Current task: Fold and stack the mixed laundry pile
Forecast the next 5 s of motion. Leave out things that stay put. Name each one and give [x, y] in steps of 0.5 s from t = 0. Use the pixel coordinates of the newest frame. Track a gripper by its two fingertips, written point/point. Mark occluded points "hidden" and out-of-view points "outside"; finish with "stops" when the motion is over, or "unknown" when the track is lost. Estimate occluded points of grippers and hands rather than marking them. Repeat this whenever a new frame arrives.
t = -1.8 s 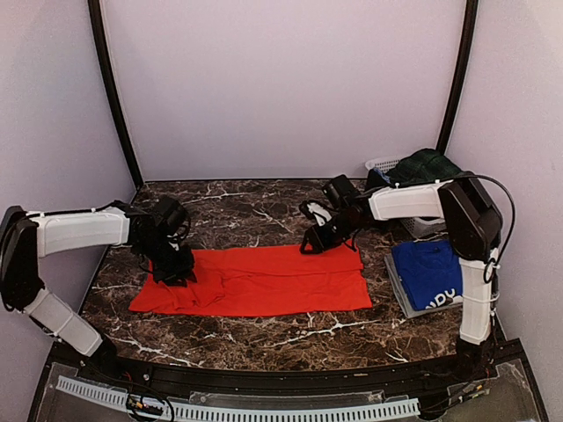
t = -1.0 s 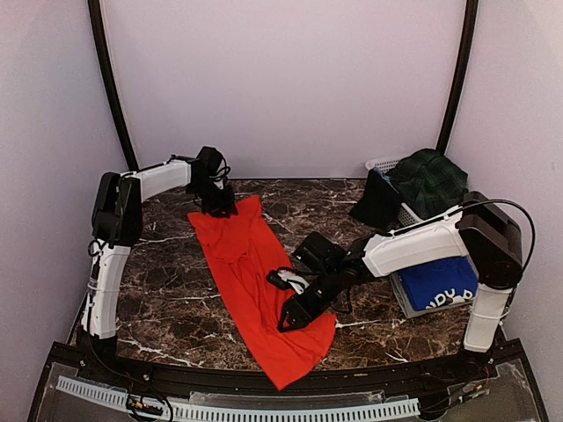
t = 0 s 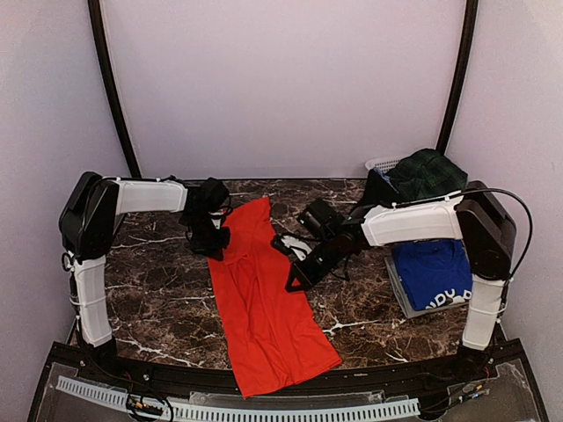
red t-shirt: [261, 299] [257, 288] [253, 278] [252, 275] [251, 277] [248, 284] [249, 285] [250, 283] [260, 275] [272, 272] [272, 272]
robot's left gripper: [221, 258]/[221, 258] [238, 230]/[238, 230] [231, 201]/[241, 199] [282, 270]/[290, 273] [286, 340]/[288, 342] [264, 349]/[268, 354] [261, 343]/[266, 349] [260, 340]/[265, 345] [277, 336]/[281, 341] [302, 329]/[308, 334] [281, 302]/[292, 310]
robot's right gripper: [287, 291]/[287, 290] [272, 309]/[272, 309] [291, 225]/[298, 225] [309, 189]/[316, 192] [303, 201]/[310, 204] [301, 203]/[309, 206] [292, 203]/[299, 207] [296, 203]/[297, 204] [303, 187]/[303, 187] [309, 183]/[318, 188] [325, 182]/[333, 187]

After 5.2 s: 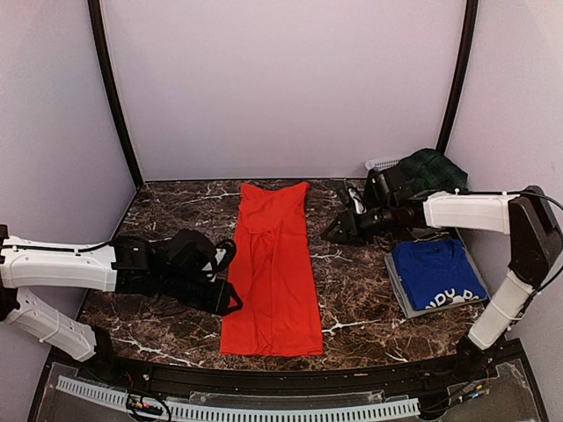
red t-shirt: [272, 272] [272, 272] [272, 272] [273, 277] [275, 279] [275, 261] [274, 249] stops
robot's left gripper: [231, 304]/[242, 306] [208, 341]/[218, 340] [216, 353]/[228, 351] [226, 353]/[227, 353] [229, 357]/[229, 356] [235, 303]/[235, 303] [246, 243]/[246, 243] [243, 243]/[246, 243] [219, 236]/[232, 231] [231, 286]/[243, 283] [227, 294]/[239, 291]
robot's right gripper: [322, 237]/[331, 240] [327, 321]/[337, 322] [314, 344]/[324, 345] [316, 351]/[317, 351] [325, 359]/[326, 359] [313, 300]/[313, 300] [304, 231]/[305, 231] [306, 238]/[311, 240] [320, 231]/[330, 234] [314, 280]/[323, 282] [314, 285]/[317, 285]

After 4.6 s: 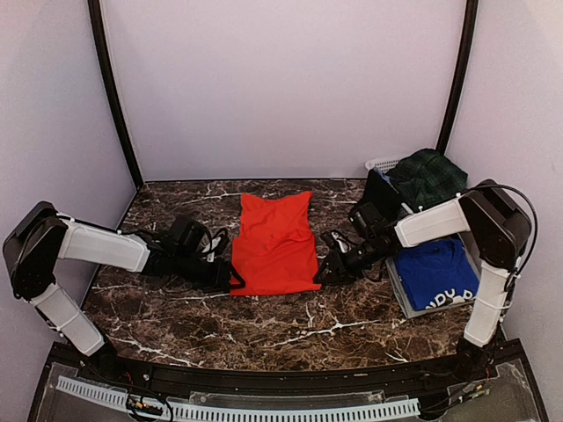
red t-shirt: [274, 245] [275, 247] [278, 255] [283, 278] stops
robot's left gripper: [233, 287]/[244, 285] [225, 293]/[238, 290] [238, 304]/[238, 304] [217, 327]/[231, 324] [230, 217]/[242, 210] [248, 220]/[258, 216] [252, 229]/[257, 228] [274, 214]/[280, 214] [266, 232]/[272, 233] [269, 235]/[273, 236] [271, 235]/[271, 235]
robot's right gripper: [314, 281]/[322, 283] [315, 286]/[317, 286] [319, 297]/[319, 297] [331, 317]/[342, 320] [334, 214]/[343, 220] [334, 216]/[340, 220] [332, 220]/[336, 223] [329, 214]/[333, 217] stops

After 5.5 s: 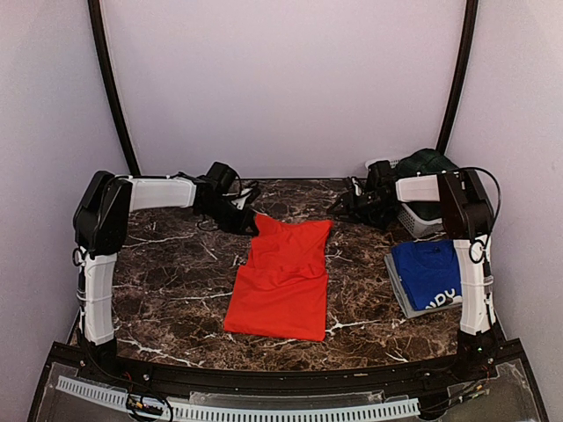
red t-shirt: [281, 280] [281, 280] [281, 280] [281, 280] [279, 280] [276, 277] [274, 276] stops
robot's left gripper: [257, 234]/[258, 234] [263, 221]/[270, 222] [267, 240]/[272, 241] [267, 240]/[268, 240] [259, 248]/[259, 248] [252, 243]/[252, 243] [250, 233]/[250, 233] [238, 240]/[239, 240] [221, 246]/[230, 245] [224, 251]/[231, 250] [233, 243]/[233, 243]
robot's right gripper: [328, 212]/[334, 218] [328, 212]/[334, 218] [328, 212]/[334, 218] [327, 212]/[334, 218] [326, 214]/[333, 220] [315, 215]/[322, 221] [308, 217]/[315, 222] [305, 216]/[312, 221] [303, 221]/[310, 226] [292, 217]/[298, 220] [278, 231]/[283, 233]

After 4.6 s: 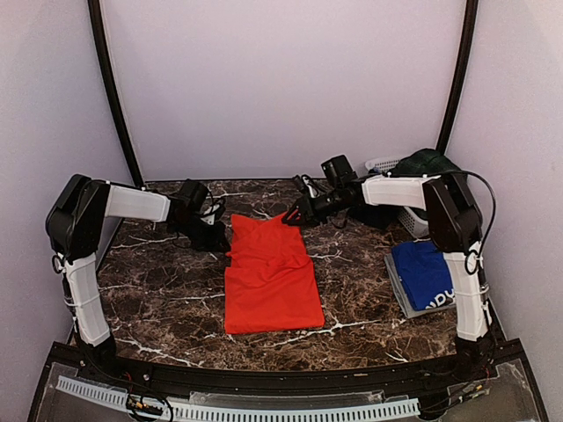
robot's left gripper: [228, 249]/[229, 249] [242, 239]/[242, 239] [270, 250]/[274, 250] [256, 226]/[267, 225] [219, 215]/[231, 211] [223, 226]/[233, 221] [219, 281]/[232, 280] [215, 333]/[228, 332] [229, 338]/[237, 337] [232, 336]/[232, 336] [229, 338]/[229, 338]
robot's right gripper: [283, 222]/[288, 224] [282, 230]/[287, 232] [299, 223]/[304, 226] [303, 229]/[310, 233] [307, 206]/[314, 209] [310, 223]/[318, 228] [318, 282]/[326, 285] [326, 316]/[334, 317] [318, 322]/[324, 323] [320, 325]/[320, 325] [330, 323]/[331, 323]

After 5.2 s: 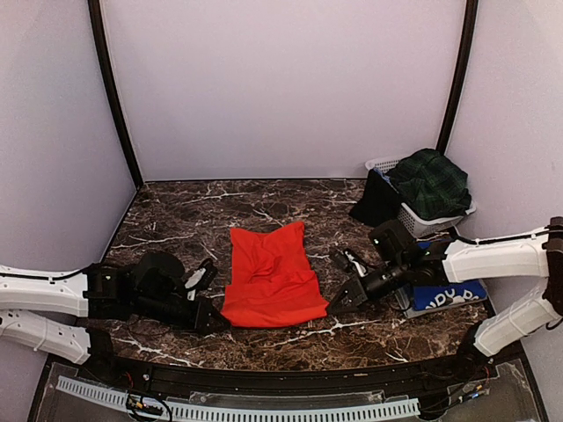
red t-shirt: [271, 279] [267, 259] [268, 249] [270, 247] [273, 278] [271, 300] [271, 300] [271, 300] [271, 298] [270, 294] [268, 291]
robot's left gripper: [228, 326]/[229, 326] [216, 264]/[216, 264] [226, 225]/[227, 225] [235, 236]/[235, 236] [239, 283]/[240, 283] [215, 269]/[229, 266] [253, 243]/[261, 251] [264, 275]/[268, 284] [265, 273]/[265, 273] [261, 256]/[261, 256] [254, 256]/[257, 262]
robot's right gripper: [328, 311]/[328, 311] [317, 244]/[317, 244] [307, 207]/[307, 207] [303, 225]/[303, 225] [317, 282]/[318, 282] [314, 260]/[321, 262] [293, 222]/[297, 224] [270, 253]/[272, 255] [272, 268]/[272, 269] [272, 268]/[273, 269] [293, 243]/[298, 245]

